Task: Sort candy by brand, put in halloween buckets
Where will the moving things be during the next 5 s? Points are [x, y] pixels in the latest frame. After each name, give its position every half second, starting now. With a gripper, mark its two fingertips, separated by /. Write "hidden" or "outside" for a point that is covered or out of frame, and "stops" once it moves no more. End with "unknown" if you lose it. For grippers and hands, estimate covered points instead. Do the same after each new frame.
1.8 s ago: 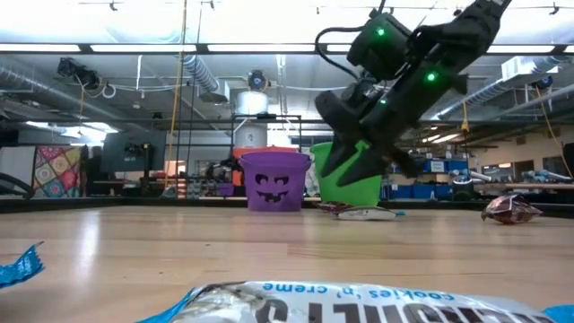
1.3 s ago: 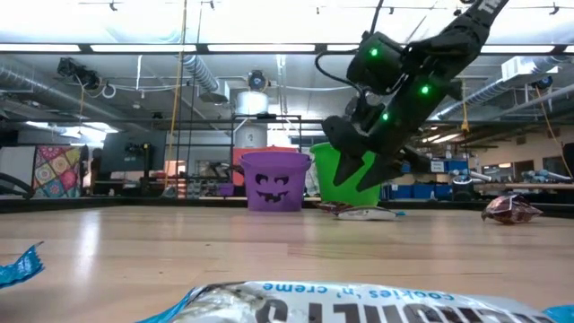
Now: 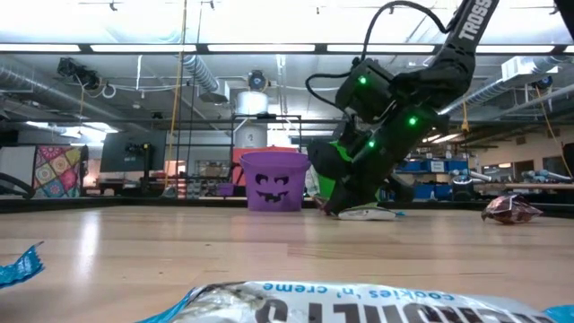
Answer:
small brown candy bar: [330, 205] [344, 154] [358, 102] [362, 88] [358, 99] [342, 112] hidden hidden hidden hidden hidden
robot's left gripper: outside outside outside outside [291, 11]/outside [284, 21]/[287, 10] outside outside outside outside outside
robot's right gripper: [329, 214]/[330, 214] [338, 146]/[338, 146] [366, 89]/[366, 89] [365, 84]/[366, 84] [363, 98]/[363, 99] [347, 111]/[348, 111] [347, 113]/[351, 118] [343, 37]/[346, 44] [331, 41]/[337, 48] [427, 91]/[436, 97] [547, 119]/[540, 121]

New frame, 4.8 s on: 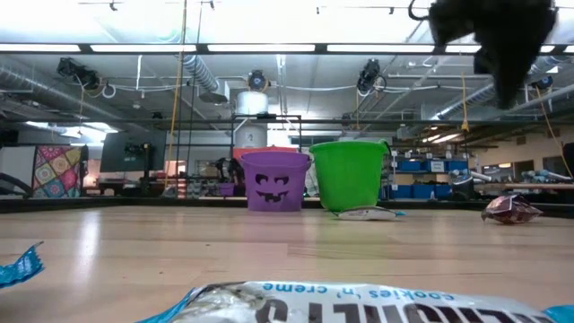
robot's left gripper: outside outside [374, 28]/[377, 9] [367, 124]/[373, 112] [353, 152]/[357, 147] [360, 184]/[363, 181] [356, 209]/[363, 207] [357, 206]/[365, 209] [361, 192]/[364, 198] [352, 212]/[354, 218] [350, 215]/[350, 215]
robot's right gripper: [508, 106]/[506, 109] [529, 104]/[527, 104] [466, 24]/[466, 25] [471, 25]/[471, 26] [466, 16]/[466, 16] [465, 5]/[465, 6] outside outside outside outside outside

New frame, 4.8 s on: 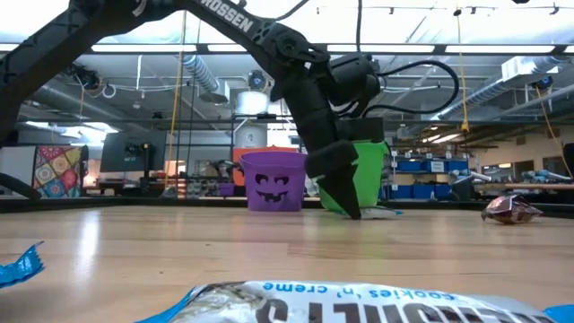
white Hershey's candy bar: [370, 213] [385, 194] [408, 94] [419, 16] [394, 40] [343, 92] [295, 114] [274, 135] hidden hidden hidden
robot's left gripper: [352, 214]/[353, 217] [353, 211]/[353, 211] [419, 86]/[419, 86] outside outside [334, 87]/[334, 87] [287, 113]/[287, 113] [266, 136]/[266, 136] [267, 136]/[273, 135] [371, 16]/outside outside
robot's right gripper: outside outside outside outside outside outside outside outside outside [489, 55]/[489, 56] [519, 141]/[518, 142]

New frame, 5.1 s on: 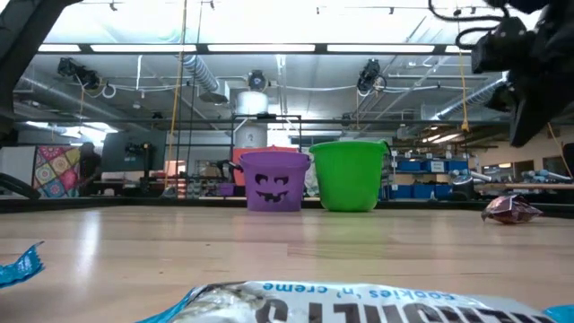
shiny brown wrapped candy: [511, 209] [511, 209] [511, 209] [512, 205] [475, 137] [419, 39] hidden hidden [414, 31] [371, 77] [349, 114]
robot's right gripper: [518, 146]/[517, 146] [492, 163]/[488, 165] [507, 190]/[491, 193] [532, 218]/[517, 215] [477, 172]/[477, 172] outside outside outside [408, 26]/[408, 27] [360, 71]/[360, 71] [347, 118]/[347, 119]

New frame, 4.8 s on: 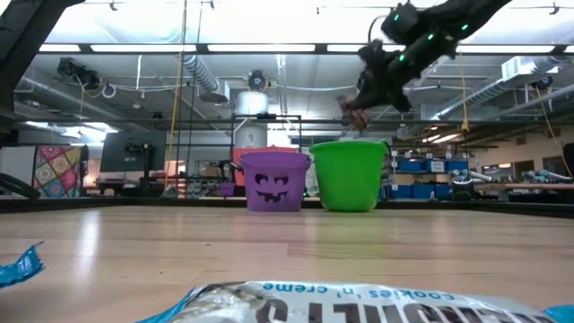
shiny brown wrapped candy: [353, 113] [349, 106] [362, 69] [360, 71] [352, 74] [347, 86] hidden hidden hidden hidden hidden
robot's left gripper: outside outside outside [284, 16]/[289, 11] [284, 31]/[289, 26] [285, 26]/[290, 22] [284, 27]/[289, 22] outside outside outside [375, 51]/[377, 36]
robot's right gripper: [350, 109]/[350, 109] [344, 101]/[344, 102] [358, 58]/[359, 59] [354, 65]/[354, 65] [346, 72]/[346, 73] [345, 70]/[347, 74] [343, 63]/[349, 76] [348, 6]/[348, 23] outside [412, 15]/[422, 36] outside

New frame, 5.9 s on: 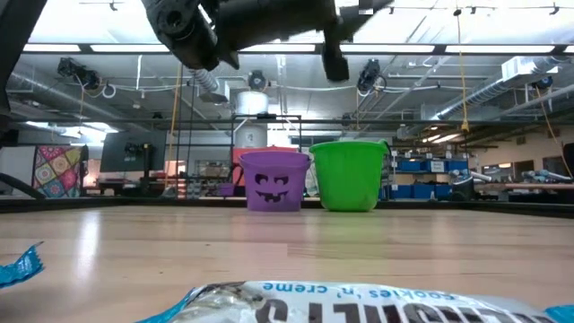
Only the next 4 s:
robot's right gripper: outside [386, 61]/[391, 73] [442, 90]/[444, 112] [554, 153]/[560, 171] outside outside outside [494, 52]/[494, 52] outside

